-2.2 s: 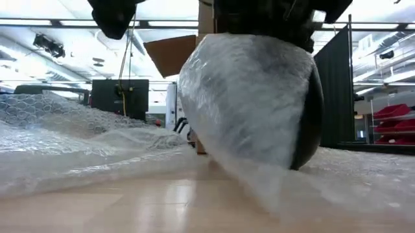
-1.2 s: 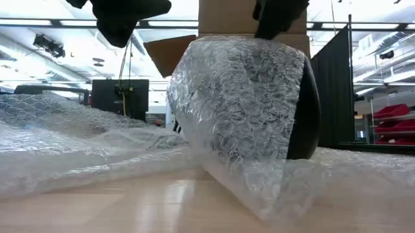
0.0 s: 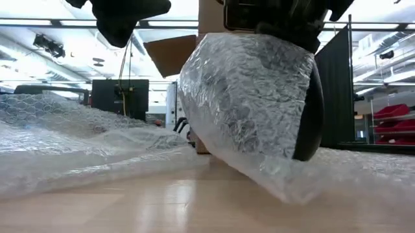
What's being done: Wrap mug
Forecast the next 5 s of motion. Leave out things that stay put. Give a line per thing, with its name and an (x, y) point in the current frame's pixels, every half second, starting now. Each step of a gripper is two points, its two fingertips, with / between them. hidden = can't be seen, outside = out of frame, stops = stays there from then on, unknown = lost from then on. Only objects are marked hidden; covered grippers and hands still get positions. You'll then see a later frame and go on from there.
bubble wrap sheet: (279, 123) (274, 131) (274, 131) (278, 131) (279, 132) (279, 132) (283, 124) (282, 128) stops
left gripper: (121, 46)/(170, 7) (121, 46)/(170, 7) (121, 46)/(170, 7) (119, 44)/(159, 0) (119, 44)/(143, 0) (115, 57)/(157, 17) (115, 64)/(160, 28) (114, 71)/(162, 42) (114, 78)/(164, 52) (115, 83)/(165, 60) outside
right gripper: (269, 83)/(278, 83) (265, 62)/(277, 62) (250, 18)/(278, 14) (254, 57)/(266, 58) (267, 78)/(277, 78) (255, 48)/(264, 49) (265, 75)/(275, 75) (260, 59)/(270, 60) (254, 38)/(263, 38) (252, 23)/(259, 23) outside

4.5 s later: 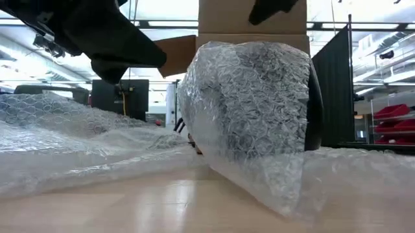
left gripper: (115, 83)/(165, 60) outside outside outside (10, 43)/(38, 10) (68, 66)/(142, 11) (146, 27)/(219, 0) (154, 11)/(220, 0) (149, 9)/(206, 0) (134, 17)/(182, 0) (111, 24)/(154, 16)

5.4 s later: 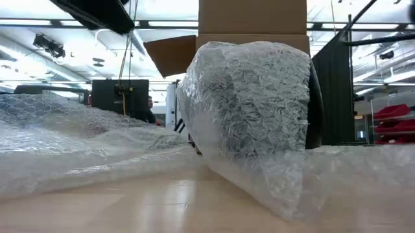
bubble wrap sheet: (281, 131) (282, 131) (282, 131) (285, 131) (291, 127) (297, 112) (297, 105) (296, 101) (296, 101) (295, 107) (294, 110)
left gripper: (93, 28)/(132, 29) (103, 35)/(150, 35) (113, 41)/(168, 41) (150, 23)/(214, 18) (190, 17)/(268, 0) (201, 31)/(294, 0) (210, 36)/(309, 0) (218, 29)/(317, 0) (217, 30)/(331, 2) (205, 38)/(322, 16) (197, 41)/(308, 26)
right gripper: outside outside outside outside outside (366, 36)/(386, 61) (346, 26)/(368, 43) (309, 25)/(331, 24) outside outside outside

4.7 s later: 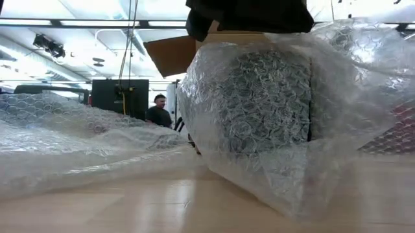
black mug: (255, 104) (255, 104) (255, 104) (255, 104) (255, 104) (253, 105) (251, 105) (248, 106) (246, 106) (252, 105) (251, 105)
bubble wrap sheet: (294, 110) (294, 111) (291, 110) (288, 110) (285, 110) (284, 110) (283, 109) (282, 110) (278, 114) stops
left gripper: (199, 40)/(311, 25) (196, 42)/(306, 27) (182, 32)/(284, 21) (169, 21)/(263, 15) (155, 11)/(241, 9) (177, 30)/(240, 28) (198, 48)/(238, 46) (215, 64)/(237, 62) (216, 60)/(236, 58) (228, 27)/(248, 32) (241, 33)/(262, 37)
right gripper: outside outside outside outside (265, 34)/(280, 40) (284, 42)/(300, 47) (303, 50)/(319, 54) (309, 53)/(324, 56) (269, 40)/(282, 42) (268, 43)/(281, 44) (259, 43)/(274, 45)

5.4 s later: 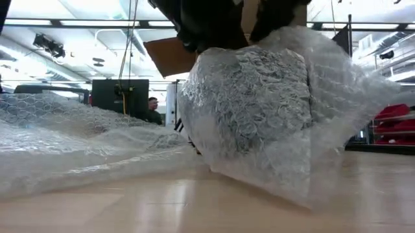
black mug: (250, 106) (250, 104) (248, 100) (257, 96) (259, 98) (257, 107) (257, 107) (257, 104) (257, 106) (256, 107) (254, 108)
bubble wrap sheet: (280, 115) (279, 112) (272, 103) (295, 103) (299, 106) (299, 122) (299, 122) (297, 118) (297, 122) stops
left gripper: (230, 61)/(250, 60) (230, 54)/(251, 54) (206, 34)/(228, 39) (182, 54)/(192, 57) (215, 71)/(224, 68) (215, 74)/(223, 69) (215, 74)/(224, 70) (216, 68)/(225, 63) (215, 67)/(224, 63) (215, 67)/(223, 64) (218, 65)/(226, 61)
right gripper: (252, 40)/(266, 44) (267, 49)/(279, 51) (264, 69)/(276, 71) (273, 75)/(283, 76) (273, 76)/(283, 78) (255, 19)/(274, 32) (250, 52)/(267, 57) (257, 73)/(269, 75) (260, 36)/(277, 49) (257, 49)/(273, 57) (252, 55)/(267, 60)

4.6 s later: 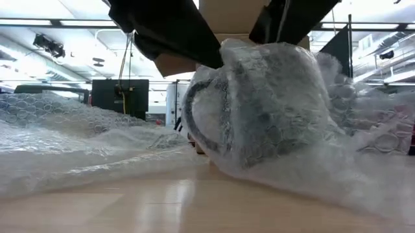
black mug: (255, 107) (254, 108) (252, 109) (247, 110) (238, 110) (232, 110) (234, 108) (240, 105) (236, 109) (240, 109) (249, 110)
bubble wrap sheet: (298, 124) (294, 123) (290, 121) (283, 120) (273, 118) (264, 117) (260, 113) (269, 107) (267, 117) (272, 118) (286, 121)
left gripper: (215, 67)/(223, 64) (218, 65)/(227, 61) (221, 62)/(231, 57) (224, 61)/(234, 55) (226, 59)/(236, 53) (228, 58)/(238, 52) (229, 55)/(241, 49) (231, 44)/(243, 40) (195, 67)/(203, 61) (193, 74)/(202, 65) (198, 75)/(207, 66)
right gripper: (255, 55)/(272, 61) (252, 56)/(266, 60) (248, 56)/(260, 60) (249, 58)/(261, 63) (253, 62)/(266, 69) (255, 68)/(269, 76) (252, 81)/(264, 85) (256, 81)/(267, 84) (253, 65)/(265, 69) (249, 63)/(261, 66) (257, 77)/(269, 80)

